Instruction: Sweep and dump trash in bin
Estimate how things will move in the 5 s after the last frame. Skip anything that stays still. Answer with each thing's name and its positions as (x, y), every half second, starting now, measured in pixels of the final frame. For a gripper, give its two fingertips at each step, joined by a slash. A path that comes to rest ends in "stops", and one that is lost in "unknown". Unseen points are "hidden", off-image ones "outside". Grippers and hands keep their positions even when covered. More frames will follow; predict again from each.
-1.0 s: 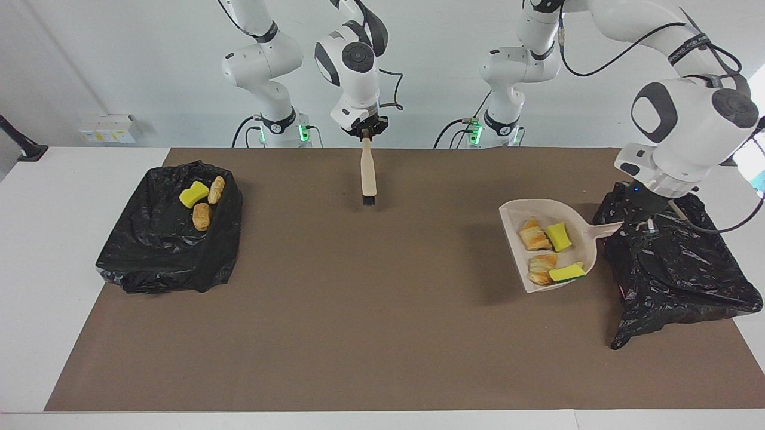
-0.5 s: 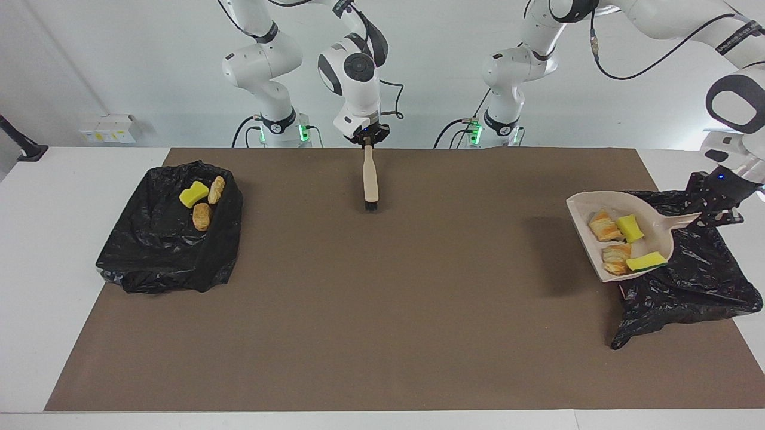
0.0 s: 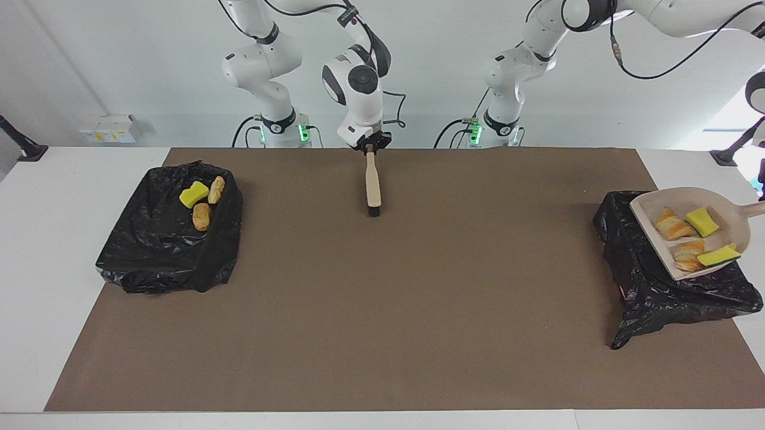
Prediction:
beige dustpan: (693, 232) (719, 234) (736, 221) (736, 208) (669, 234) (598, 249) (535, 256) (463, 259) (401, 271) (393, 277) (387, 280)
bread piece: (673, 225) (680, 238) (647, 249) (650, 248) hidden hidden (650, 248) stops
bread piece: (688, 256) (697, 269) (667, 278) stops
yellow sponge piece: (702, 221) (716, 226) (701, 232) (699, 241) stops
yellow-green sponge piece: (718, 256) (725, 266) (695, 272) stops
robot's left gripper: outside outside outside outside (731, 184)/(743, 194) (634, 206)/(646, 213) (560, 202)/(572, 207) (472, 202)/(484, 205) (405, 217)/(416, 219) (378, 226)/(389, 226) (372, 231)/(392, 230)
robot's right gripper: (366, 154)/(375, 153) (361, 148)/(389, 146) (344, 160)/(376, 159) (291, 167)/(327, 168) (263, 156)/(301, 157) (245, 143)/(285, 145) (195, 129)/(237, 131) (180, 141)/(223, 143) stops

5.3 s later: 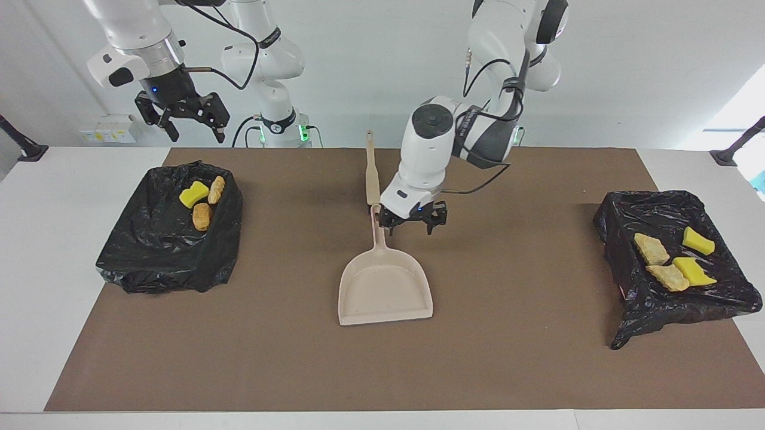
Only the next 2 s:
robot's left gripper: (389, 233)/(424, 232) (480, 229)/(520, 232) (569, 205)/(611, 212) (611, 186)/(652, 188) (610, 166)/(652, 167)

